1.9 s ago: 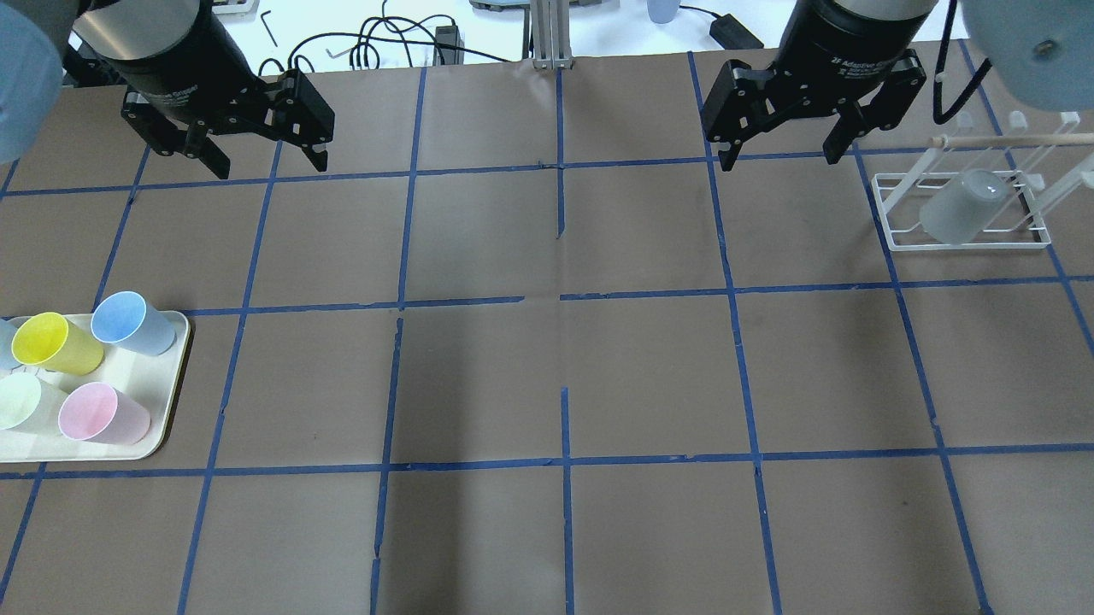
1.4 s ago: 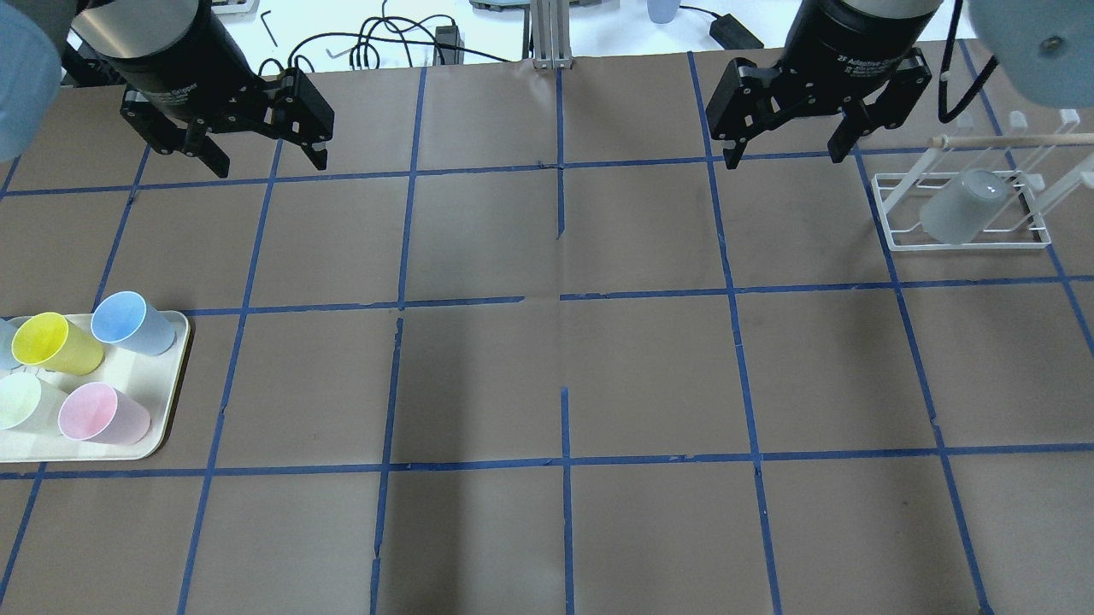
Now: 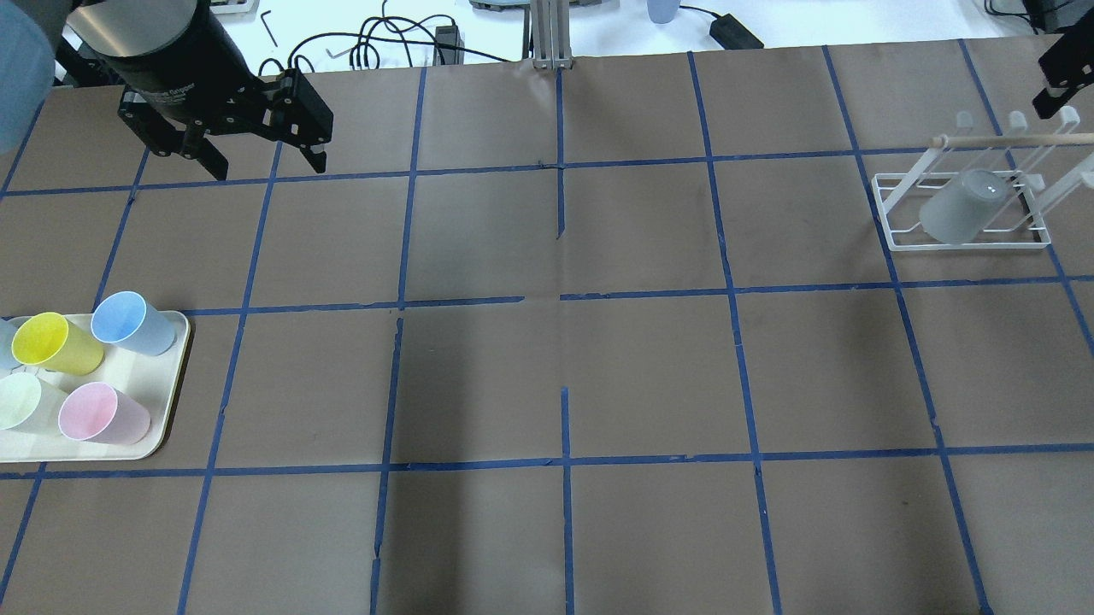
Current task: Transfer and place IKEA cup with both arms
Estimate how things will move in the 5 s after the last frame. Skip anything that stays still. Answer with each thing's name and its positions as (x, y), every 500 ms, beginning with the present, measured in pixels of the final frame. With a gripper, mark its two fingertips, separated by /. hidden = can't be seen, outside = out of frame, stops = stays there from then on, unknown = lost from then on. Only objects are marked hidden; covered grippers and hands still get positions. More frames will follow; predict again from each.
pale grey-white cup: (964, 205) (964, 205) (964, 205) (964, 205) (964, 205) (964, 205) (964, 205) (964, 205) (970, 202) (991, 185) (1027, 182)
robot's right gripper: (1040, 111)/outside (994, 135)/(1073, 126) (964, 159)/(1032, 149) (957, 178)/(1022, 169) (959, 194)/(1023, 185) (953, 196)/(1017, 188) (946, 201)/(1008, 193) (943, 204)/(1001, 197) (951, 200)/(996, 195) (970, 180)/(1016, 174) (1015, 166)/(1069, 160)

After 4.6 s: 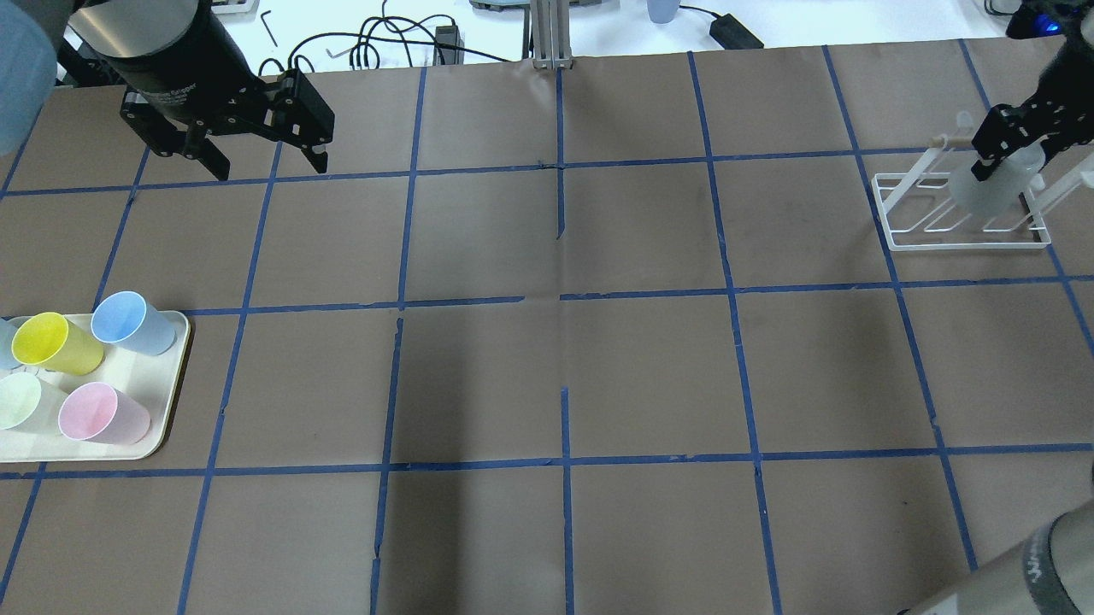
pale grey-white cup: (997, 181) (1038, 183) (1046, 203) (935, 198) (820, 164) (744, 117) (677, 76) (640, 70) (629, 70) stops
robot's left gripper: (228, 171)/(319, 164) (229, 171)/(319, 163) (231, 173)/(321, 165) (247, 180)/(331, 162) (265, 203)/(326, 165) (379, 171)/(396, 96) (495, 151)/(503, 69) (547, 185)/(551, 117) (556, 150)/(544, 73) (574, 145)/(557, 68) (588, 151)/(575, 78)
robot's right gripper: (980, 174)/(1028, 167) (1027, 170)/(1084, 163) (1033, 189)/outside (920, 195)/(977, 213) (805, 130)/(839, 183) (739, 63)/(754, 145) (683, 23)/(687, 119) (644, 16)/(649, 115) (638, 18)/(643, 117) stops

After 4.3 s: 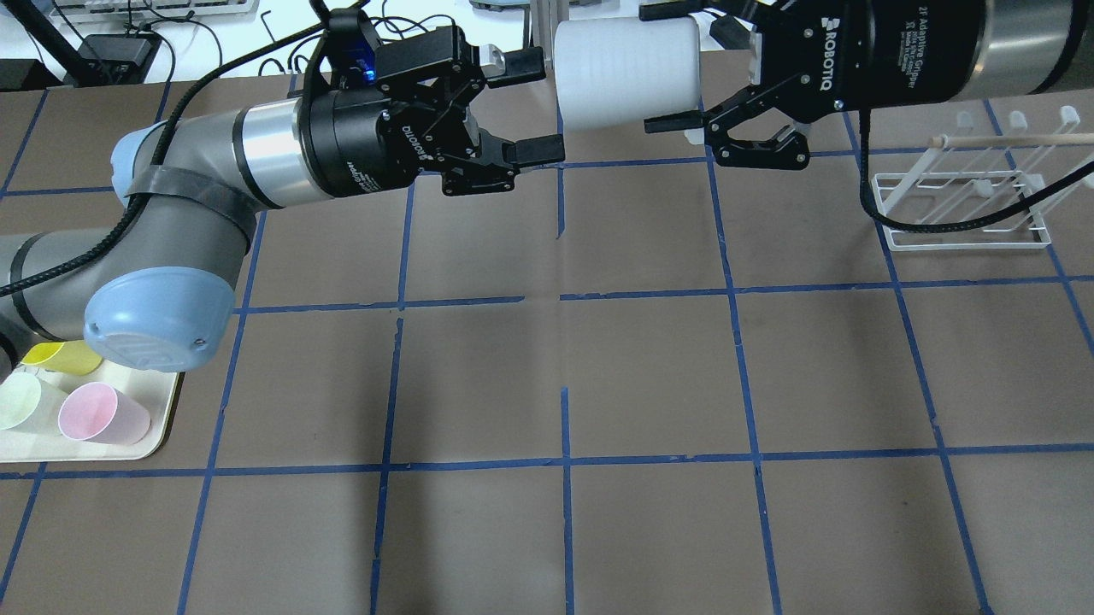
pale grey-white cup: (627, 72) (627, 75) (626, 79) (626, 80) (631, 79) (629, 77) (632, 88) (597, 127) (486, 193) (344, 239) (167, 289)
robot's left gripper: (569, 143)/(552, 65) (581, 149)/(566, 73) (604, 151)/(595, 84) (613, 137)/(609, 92) (617, 120)/(616, 109) (617, 115)/(617, 111) (617, 121)/(617, 118) (577, 160)/(578, 157) (465, 211)/(467, 210) (311, 248)/(314, 247) (136, 288)/(139, 288)
robot's right gripper: (637, 20)/(642, 119) (636, 23)/(642, 122) (635, 27)/(642, 125) (635, 28)/(642, 126) (635, 26)/(642, 125) outside/(655, 138) (664, 6)/(678, 140) (737, 33)/(762, 147) (788, 86)/(846, 157) (777, 125)/(862, 164) (765, 161)/(863, 171)

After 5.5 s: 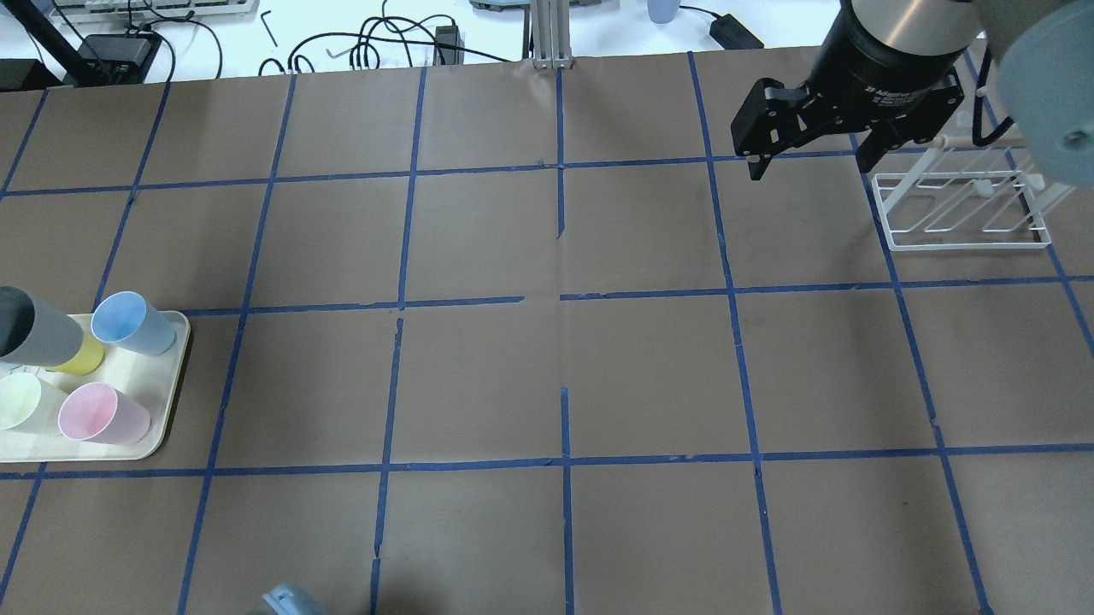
robot's left gripper: outside outside outside outside outside outside outside outside outside outside outside/(52, 196)
robot's right gripper: (758, 170)/(856, 164) (761, 157)/(857, 144) (748, 148)/(842, 137) (746, 196)/(839, 186) stops

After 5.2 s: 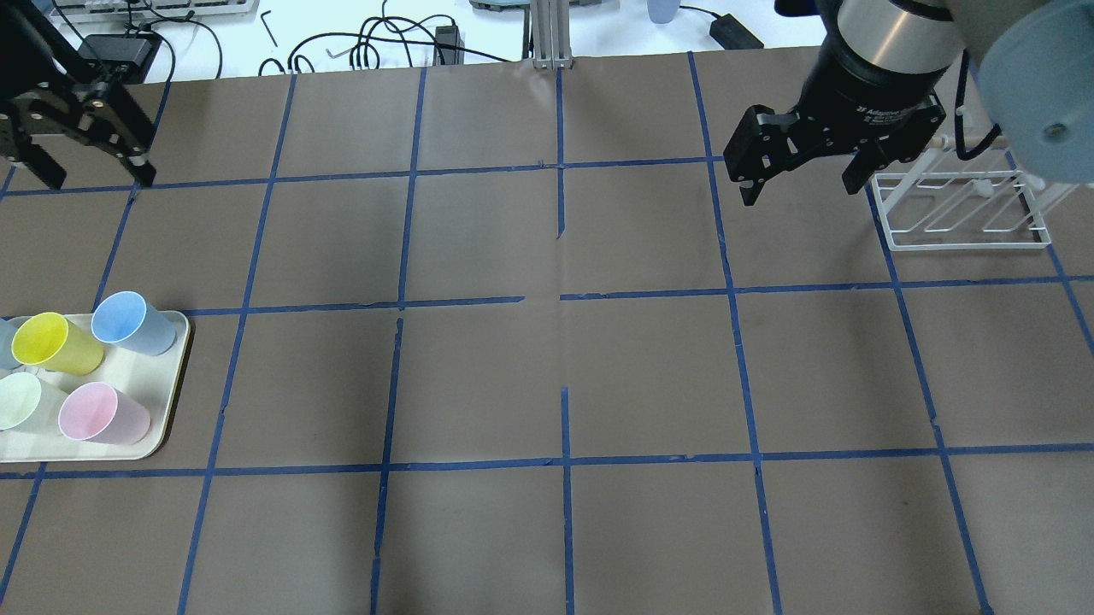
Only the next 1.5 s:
robot's left gripper: (59, 181)/(144, 179) (199, 197)/(285, 192) (221, 188)/(310, 182) (229, 179)/(319, 172)

